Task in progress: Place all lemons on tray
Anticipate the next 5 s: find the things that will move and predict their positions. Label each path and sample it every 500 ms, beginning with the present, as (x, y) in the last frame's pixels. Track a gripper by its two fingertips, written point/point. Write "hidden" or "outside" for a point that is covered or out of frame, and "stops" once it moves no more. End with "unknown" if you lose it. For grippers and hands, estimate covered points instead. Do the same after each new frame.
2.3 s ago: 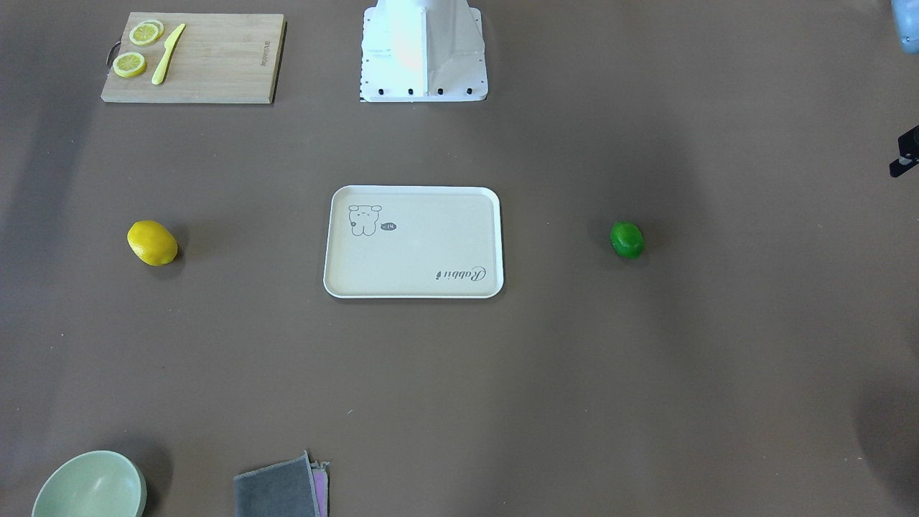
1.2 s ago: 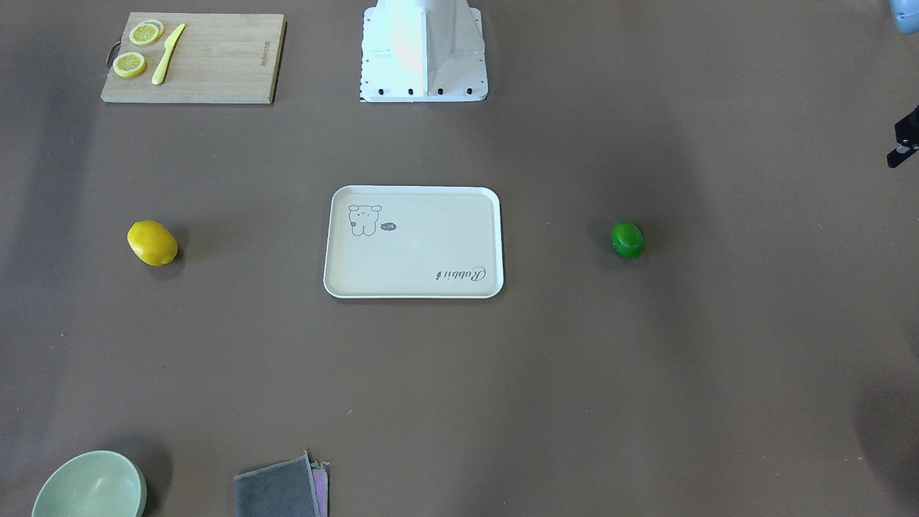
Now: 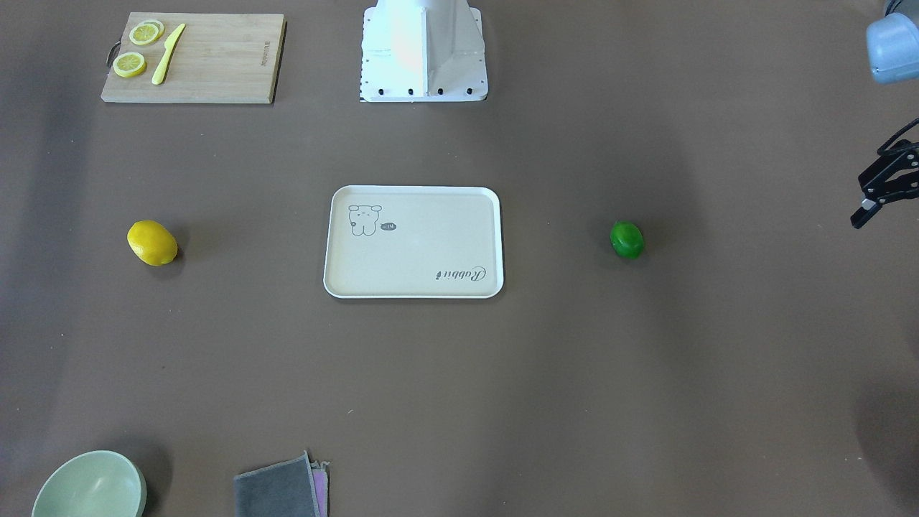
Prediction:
green lime: (626, 240) (626, 240) (626, 240) (626, 240) (626, 240) (602, 241) (567, 242) (531, 244) (507, 244) (487, 243) (466, 243)
robot's left gripper: outside/(857, 226) (807, 253)/(751, 232) (708, 232)/(662, 218) (658, 221)/(616, 214) (649, 227)/(607, 221) (640, 236)/(607, 231) (617, 239)/(594, 235) (554, 243)/(530, 237) (486, 238)/(461, 231) (506, 241)/(460, 227) (613, 257)/(564, 236)

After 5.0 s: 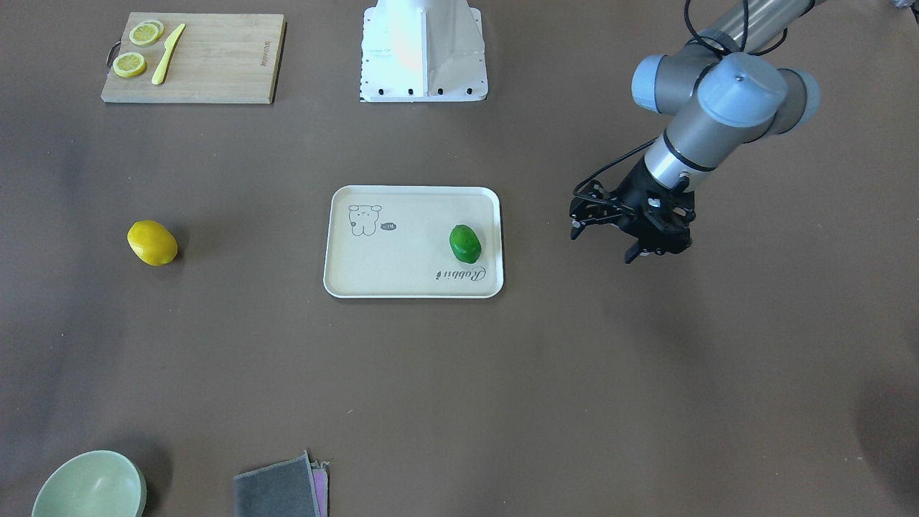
yellow lemon: (152, 243) (152, 243) (152, 243) (152, 243) (164, 242) (208, 242) (302, 245) (367, 250) (394, 254) (413, 258) (415, 258)
robot's left gripper: (621, 258)/(572, 237) (659, 264)/(610, 241) (661, 264)/(611, 241) (660, 264)/(610, 240) (658, 263)/(609, 240) (658, 263)/(608, 240) (657, 263)/(607, 239) (656, 262)/(607, 239) (657, 262)/(608, 239) (685, 267)/(634, 243) (820, 280)/(759, 252)
robot's right gripper: outside (114, 226)/(45, 242) (161, 215)/(104, 239) (175, 229)/(124, 254) (177, 238)/(131, 262) (204, 240)/(170, 255) (330, 239)/(295, 243) (411, 254)/(365, 252) (361, 255)/(306, 256) (155, 267)/(94, 278) outside

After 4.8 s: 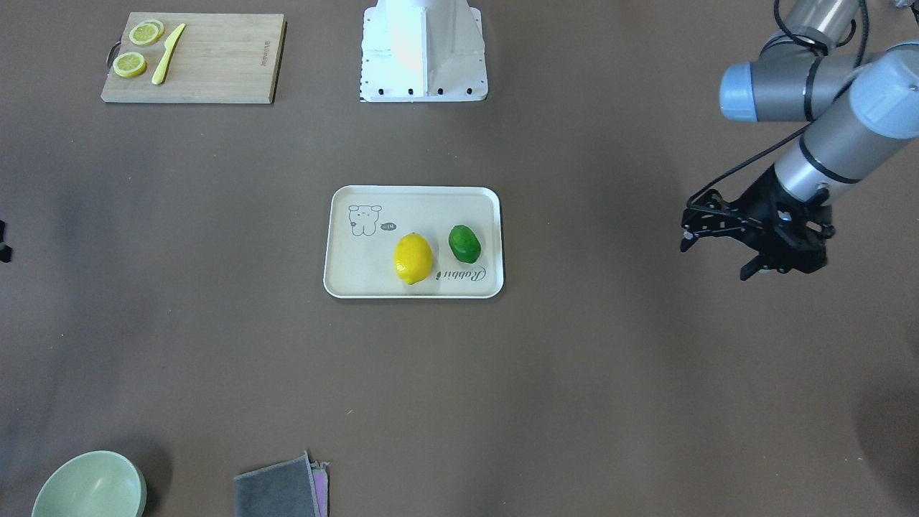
robot's left gripper: (738, 274)/(684, 248) outside/(857, 240) outside outside outside stops
robot's right gripper: (13, 258)/outside outside outside outside outside outside outside outside outside stops

